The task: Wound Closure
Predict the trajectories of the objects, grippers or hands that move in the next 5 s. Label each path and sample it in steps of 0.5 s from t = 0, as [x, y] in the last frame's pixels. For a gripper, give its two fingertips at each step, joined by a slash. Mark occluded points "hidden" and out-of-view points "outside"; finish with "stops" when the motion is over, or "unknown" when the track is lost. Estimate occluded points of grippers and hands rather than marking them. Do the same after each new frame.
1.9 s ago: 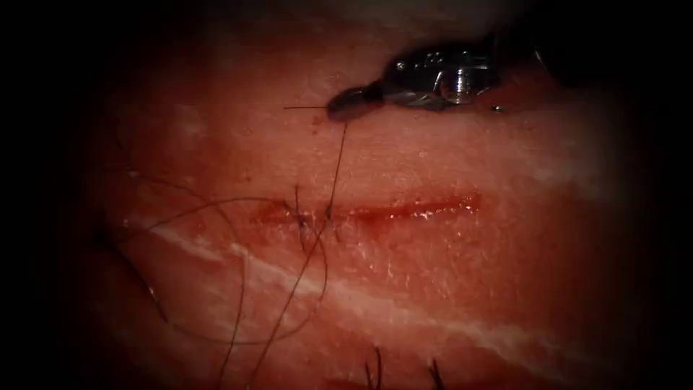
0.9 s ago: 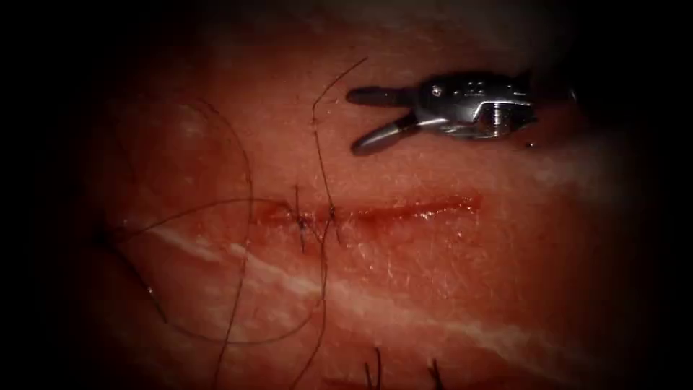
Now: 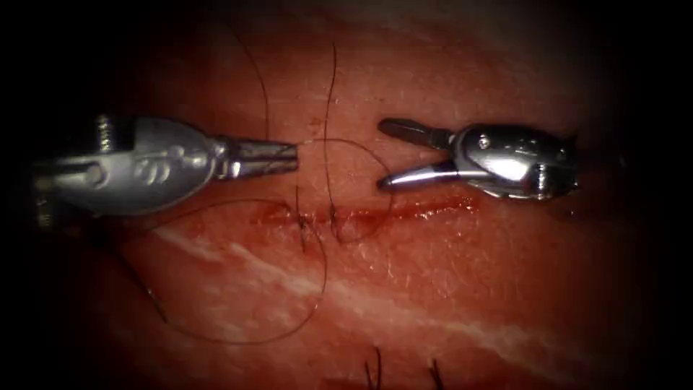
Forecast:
black suture thread: [334, 152] [337, 144] [331, 147] [310, 142] [304, 141] [299, 139] [292, 146] [295, 149] [292, 141] [290, 130] [309, 147]
short suture tail: [328, 130] [324, 130] [314, 131] [311, 128] [310, 126] [310, 126] [303, 141] [325, 143] [319, 168] [330, 222] [339, 254]
left gripper: [298, 149]/[298, 165] [311, 118]/[311, 130] [325, 138]/[325, 149] [313, 168]/[313, 179] [305, 176]/[305, 187] [302, 179]/[302, 190] [301, 181]/[301, 191] [274, 160]/[274, 170] [266, 107]/[266, 114] [259, 62]/[258, 68] [262, 15]/[261, 22]
right gripper: [379, 126]/[378, 184] [325, 145]/[324, 165] [313, 136]/[308, 150] [290, 105]/[275, 128] [298, 87]/[262, 127] [309, 81]/[269, 121] [276, 109]/[271, 116] [300, 114]/[295, 122] [306, 154]/[300, 164] [337, 218]/[331, 227] [333, 262]/[327, 271]

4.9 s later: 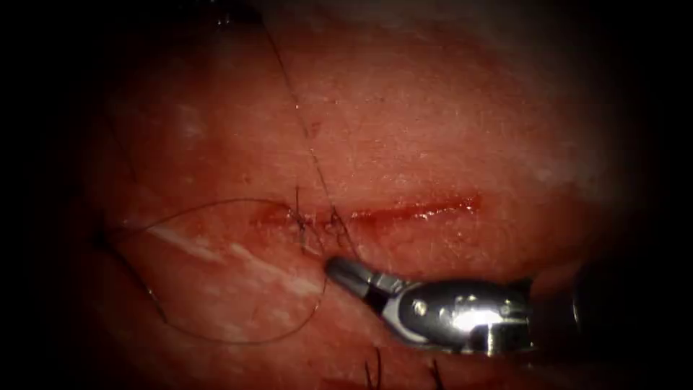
black suture thread: [309, 146] [310, 149] [312, 156] [322, 161] [320, 184] [311, 190] [306, 187] [301, 184] [298, 181] [323, 171] [385, 147]
short suture tail: [338, 251] [343, 263] [350, 274] [352, 276] [278, 277] [260, 277] [258, 276] [250, 265] [244, 258] stops
left gripper: [262, 15]/[261, 22] outside outside outside outside outside outside outside [285, 0]/[285, 3] [305, 10]/[305, 16] [348, 36]/[349, 45]
right gripper: [332, 260]/[327, 269] [335, 270]/[329, 279] [344, 288]/[339, 298] [350, 286]/[344, 297] [389, 240]/[363, 293] [364, 165]/[333, 220] [314, 148]/[283, 200] [284, 157]/[262, 200] [271, 162]/[256, 200] [310, 161]/[297, 195] [405, 163]/[395, 187]

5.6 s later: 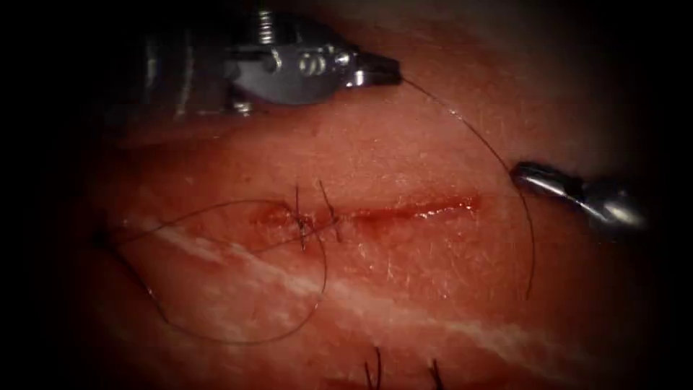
black suture thread: [460, 119] [402, 127] [264, 129] [222, 111] [249, 125] hidden hidden hidden hidden hidden hidden
short suture tail: [244, 249] [244, 249] [244, 249] [244, 249] [244, 249] [244, 249] [244, 249] [244, 248] [244, 246] [244, 243] [248, 226]
left gripper: [400, 67]/[401, 79] [428, 113]/[429, 154] [269, 42]/[270, 195] [195, 78]/[189, 238] [226, 99]/[222, 250] [234, 112]/[231, 260] [226, 120]/[223, 269] [220, 142]/[218, 270] [219, 186]/[218, 261] [217, 231]/[217, 251] [232, 226]/[232, 237]
right gripper: [518, 166]/[513, 178] outside [534, 171]/[528, 187] [429, 178]/[419, 215] [329, 137]/[312, 200] [281, 125]/[266, 182] [267, 134]/[260, 162] [269, 144]/[267, 156] [295, 157]/[293, 169] [321, 170]/[319, 183] [325, 174]/[320, 204]

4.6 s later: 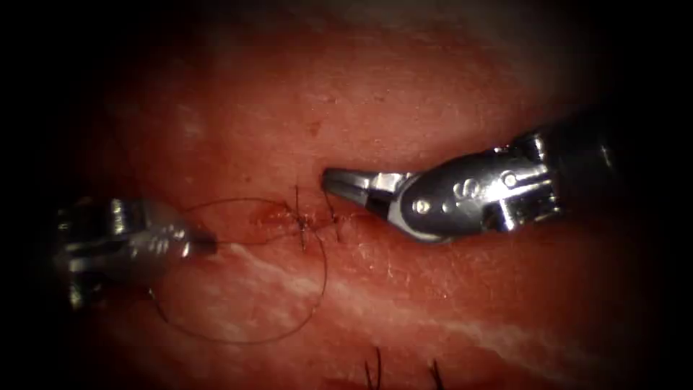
short suture tail: [244, 243] [250, 226] [261, 230] [251, 250] [228, 279] [205, 308] hidden [162, 354] stops
left gripper: [217, 239]/[217, 249] [236, 226]/[236, 237] [257, 230]/[256, 241] [237, 254]/[237, 266] [193, 288]/[193, 300] [149, 322]/[149, 333] outside [144, 287]/[142, 363] [121, 255]/[123, 342] [125, 233]/[119, 302] [132, 215]/[127, 259]
right gripper: [326, 172]/[324, 185] [322, 176]/[315, 214] [297, 178]/[286, 242] [312, 173]/[300, 237] [363, 168]/[349, 234] [413, 163]/[397, 231] [422, 163]/[405, 229] [418, 167]/[400, 233] [416, 168]/[398, 234] [411, 172]/[392, 239] [412, 178]/[393, 244]

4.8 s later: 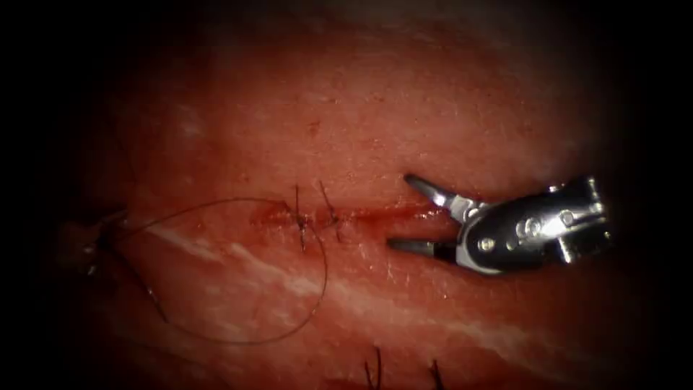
curved suture needle with thread: [141, 281] [156, 261] [237, 221] [346, 161] [373, 156] [372, 168] [367, 170] stops
left gripper: [127, 211]/[121, 265] [140, 219]/[135, 248] [215, 202]/[212, 219] [324, 171]/[320, 191] [356, 195]/[350, 209] [357, 216]/[350, 226] [353, 218]/[344, 229] [349, 220]/[339, 232] [346, 222]/[337, 234] [349, 223]/[339, 235] [345, 171]/[346, 227]
right gripper: [406, 177]/[387, 243] [421, 179]/[402, 247] [456, 183]/[435, 250] [474, 161]/[453, 228] [442, 129]/[427, 202] [413, 116]/[398, 191] [393, 113]/[375, 187] [372, 109]/[351, 182] [372, 112]/[351, 186] [365, 116]/[342, 194] [374, 129]/[360, 180]

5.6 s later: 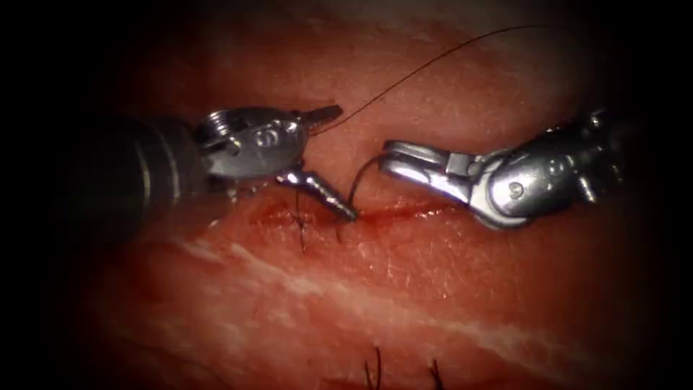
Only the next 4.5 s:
curved suture needle with thread: [365, 170] [364, 172] [362, 172] [359, 169] [349, 165] [350, 176] [352, 180] [354, 184] [357, 184] [372, 182]
left gripper: [340, 109]/[355, 217] [356, 144]/[369, 200] [368, 167]/[377, 187] [369, 172]/[371, 183] [359, 181]/[356, 190] [360, 194]/[356, 203] [361, 196]/[357, 205] [365, 204]/[361, 212] [370, 202]/[366, 210] [348, 132]/[364, 236]
right gripper: [386, 145]/[381, 164] [380, 144]/[375, 164] [377, 143]/[372, 162] [381, 133]/[371, 164] [391, 102]/[363, 178] [376, 113]/[356, 181] [352, 141]/[345, 190] [349, 141]/[342, 186] [345, 156]/[345, 177] [369, 146]/[367, 168]

